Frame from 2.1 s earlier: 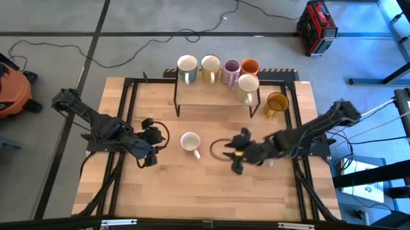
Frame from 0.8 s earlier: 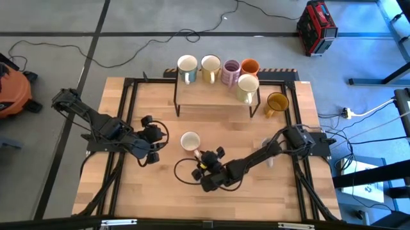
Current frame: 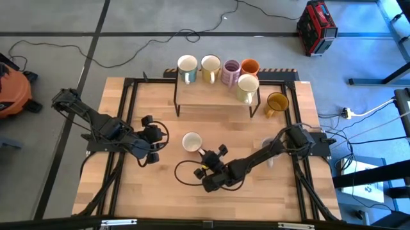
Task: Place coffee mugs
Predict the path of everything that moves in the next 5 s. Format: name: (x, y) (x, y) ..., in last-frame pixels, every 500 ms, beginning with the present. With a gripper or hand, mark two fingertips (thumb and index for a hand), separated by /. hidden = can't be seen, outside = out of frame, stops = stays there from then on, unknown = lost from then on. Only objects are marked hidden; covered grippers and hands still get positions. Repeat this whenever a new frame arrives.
red mug with white interior: (193, 143) (209, 123) (215, 111) (221, 99) (225, 90) stops
bystander's hand: outside outside outside outside outside outside outside outside (28, 13)/(27, 20) (29, 28)/(29, 35) (30, 56)/(29, 63)
robot's left gripper: (167, 136)/(168, 142) (168, 136)/(169, 143) (169, 137)/(171, 143) (170, 137)/(171, 144) (170, 136)/(171, 142) (170, 135)/(172, 142) (170, 135)/(172, 142) (170, 135)/(172, 142) (170, 135)/(172, 142) (170, 135)/(172, 142) (180, 150)/(180, 156)
robot's right gripper: (199, 151)/(200, 150) (215, 134)/(216, 133) (225, 110)/(226, 109) (226, 102)/(227, 102) (226, 100)/(228, 100) (226, 99)/(228, 99) (223, 100)/(229, 100) (223, 106)/(230, 104) (229, 108)/(236, 105) (238, 142)/(242, 135) (265, 159)/(269, 152)

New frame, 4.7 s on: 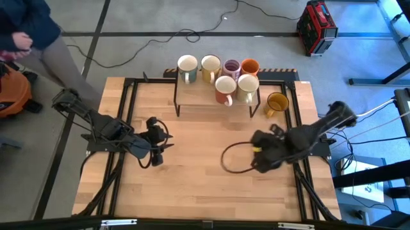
gray mug: hidden (270, 150) (264, 151) (258, 151) (240, 150) (224, 149) (217, 149) stops
bystander's hand: (30, 38)/(31, 45) (30, 68)/(28, 75) outside outside outside outside outside outside outside outside outside
robot's left gripper: (172, 138)/(174, 144) (184, 153)/(185, 159) (192, 149)/(193, 155) (193, 145)/(195, 151) (193, 145)/(195, 151) (192, 145)/(194, 151) (192, 145)/(194, 151) (199, 149)/(200, 155) (204, 156)/(206, 162) stops
robot's right gripper: (253, 150)/(257, 144) (271, 160)/(274, 153) (265, 158)/(268, 152) (261, 158)/(261, 157) (235, 160)/(235, 159) (218, 157)/(218, 156) (215, 159)/(215, 157) (229, 154)/(229, 145) (231, 169)/(232, 162) (221, 168)/(222, 161) (219, 168)/(219, 167)

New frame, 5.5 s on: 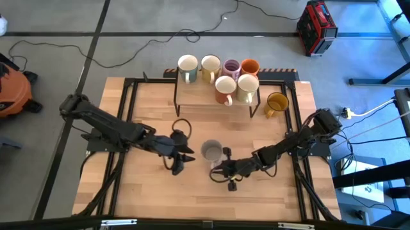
gray mug: (212, 151) (198, 132) (194, 126) (191, 146) (196, 146) (197, 145) (196, 143) (195, 141) (195, 139) (197, 117) (200, 95)
bystander's hand: outside outside outside outside outside outside outside outside (36, 51)/(44, 54) (23, 122)/(31, 121) (11, 188)/(19, 183)
robot's left gripper: (194, 154)/(195, 159) (174, 141)/(174, 148) (169, 135)/(169, 142) (173, 139)/(173, 146) (174, 140)/(174, 147) (174, 140)/(174, 147) (174, 141)/(173, 148) (173, 141)/(173, 148) (173, 141)/(173, 148) (169, 134)/(169, 141) (168, 130)/(168, 137)
robot's right gripper: (212, 172)/(212, 171) (195, 150)/(195, 150) (192, 151)/(192, 151) (189, 167)/(189, 167) (192, 166)/(192, 164) (201, 167)/(205, 160) (200, 158)/(204, 152) (200, 152)/(203, 149) (201, 150)/(202, 149) (201, 129)/(202, 128) (203, 106)/(205, 106)

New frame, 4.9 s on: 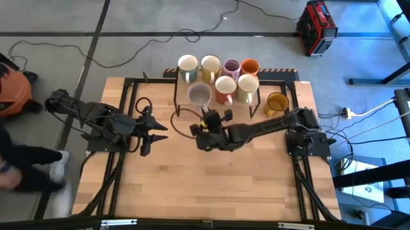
gray mug: (200, 96) (202, 90) stops
robot's left gripper: (168, 130)/(168, 137) (168, 128)/(168, 135) (168, 128)/(168, 135) (169, 127)/(169, 134) (169, 127)/(169, 134) (173, 109)/(175, 116) (187, 92)/(190, 97) (193, 89)/(196, 94) (192, 92)/(195, 97) (176, 104)/(178, 110) (170, 116)/(171, 122)
robot's right gripper: (203, 109)/(204, 108) (204, 101)/(206, 100) (203, 101)/(207, 100) (202, 101)/(208, 100) (202, 102)/(208, 99) (205, 107)/(211, 103) (216, 108)/(221, 102) (219, 108)/(224, 102) (218, 111)/(223, 105) (235, 121)/(240, 115) (255, 127)/(260, 123)

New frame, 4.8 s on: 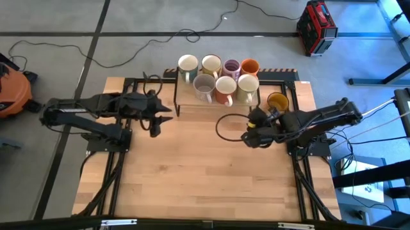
robot's left gripper: (172, 111)/(173, 118) (169, 113)/(170, 120) (175, 111)/(176, 118) (180, 114)/(181, 120) (180, 113)/(182, 119) (180, 113)/(182, 119) (180, 113)/(182, 119) (180, 113)/(182, 120) (180, 114)/(182, 121) stops
robot's right gripper: (247, 124)/(252, 119) (257, 125)/(262, 123) (248, 116)/(252, 111) (247, 107)/(252, 103) (243, 102)/(248, 99) (244, 98)/(245, 98) (247, 97)/(249, 96) (247, 99)/(251, 98) (248, 103)/(254, 101) (245, 117)/(250, 114) (223, 140)/(225, 134)

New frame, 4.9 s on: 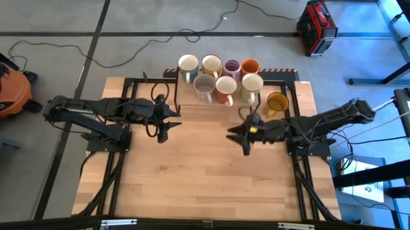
robot's right gripper: (226, 135)/(228, 130) (225, 125)/(228, 119) (228, 107)/(233, 103) (227, 100)/(231, 98) (230, 98)/(231, 98) (233, 97)/(235, 97) (234, 97)/(235, 97) (232, 98)/(238, 96) (230, 110)/(236, 106) (225, 128)/(229, 122) (204, 119)/(209, 113)

